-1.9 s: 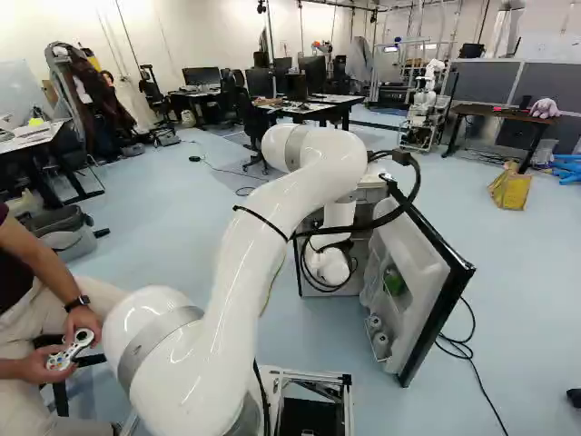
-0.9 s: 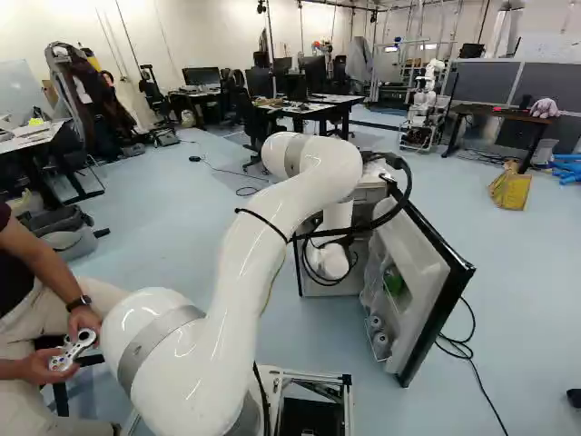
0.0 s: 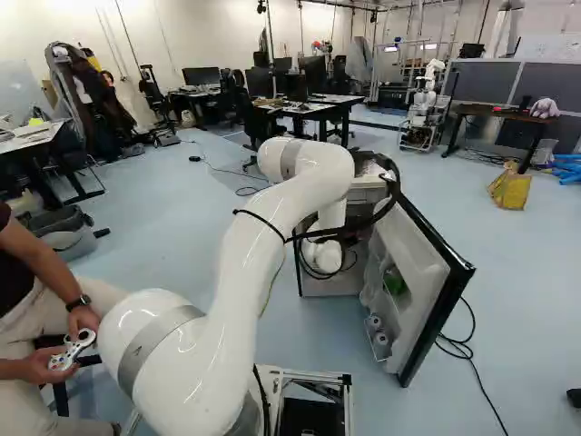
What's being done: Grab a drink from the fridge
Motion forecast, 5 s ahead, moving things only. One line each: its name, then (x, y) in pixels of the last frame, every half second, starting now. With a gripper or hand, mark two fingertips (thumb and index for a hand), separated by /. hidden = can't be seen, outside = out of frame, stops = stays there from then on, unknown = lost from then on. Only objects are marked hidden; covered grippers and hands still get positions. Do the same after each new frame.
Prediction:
hand on the right: (74, 339)/(95, 344) (72, 339)/(95, 344) (71, 340)/(95, 344) (70, 341)/(94, 344) (76, 335)/(95, 344) (77, 333)/(95, 343) (77, 334)/(95, 343) (71, 339)/(95, 344) (83, 337)/(97, 342) stops

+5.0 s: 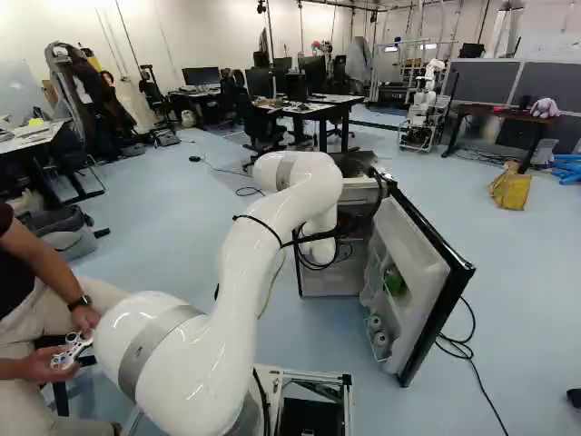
hand on the right: (87, 335)/(98, 341) (86, 335)/(98, 341) (86, 334)/(98, 341) (80, 336)/(97, 342) (74, 338)/(96, 343) stops

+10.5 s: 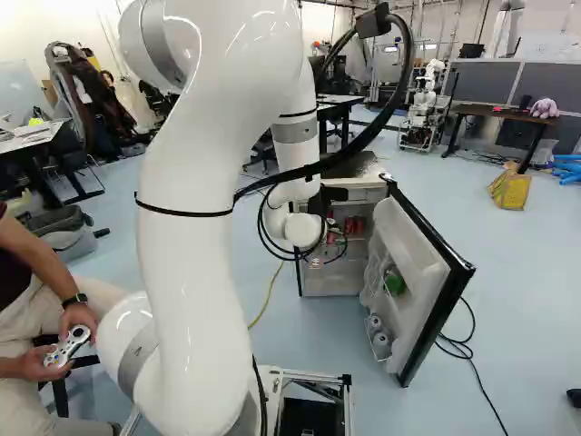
red soda can: (330, 233) (330, 232) (329, 230) (328, 226) (328, 221) (328, 216) (328, 210) (328, 203) (328, 195) (328, 187) (328, 183)
robot gripper: (322, 228)/(338, 228) (322, 226)/(338, 226) (321, 224)/(337, 224) (320, 220)/(336, 220) (320, 215)/(336, 215) (320, 209)/(336, 209) (319, 202)/(336, 202) (319, 195)/(337, 195) (319, 187)/(337, 186) (319, 179)/(337, 178) (319, 175)/(337, 174)

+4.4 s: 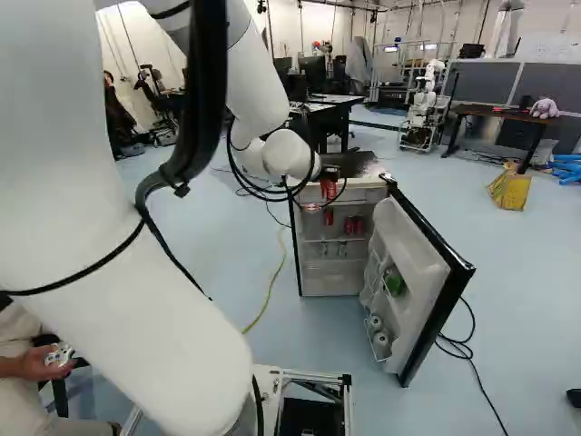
red soda can: (328, 188) (328, 184) (328, 180) (328, 175) (328, 173) (328, 171) (328, 170) stops
robot gripper: (319, 180)/(337, 179) (319, 176)/(337, 175) (319, 172)/(336, 171) (319, 168)/(336, 166) (319, 166)/(335, 164) stops

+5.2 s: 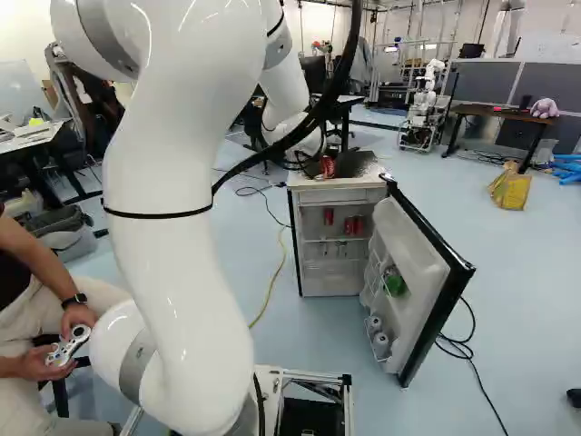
robot gripper: (320, 162)/(335, 160) (319, 163)/(336, 161) (314, 163)/(340, 161) (312, 163)/(343, 160) (311, 163)/(343, 160) (310, 164)/(343, 161) (308, 166)/(343, 163) (314, 169)/(351, 167) (333, 165)/(371, 166) (352, 160)/(389, 165) (363, 156)/(399, 164)
hand on the left: (55, 348)/(74, 362) (54, 352)/(75, 362) (49, 358)/(74, 362) (50, 359)/(74, 362) (50, 359)/(75, 362) (53, 357)/(75, 362) (57, 351)/(74, 362) stops

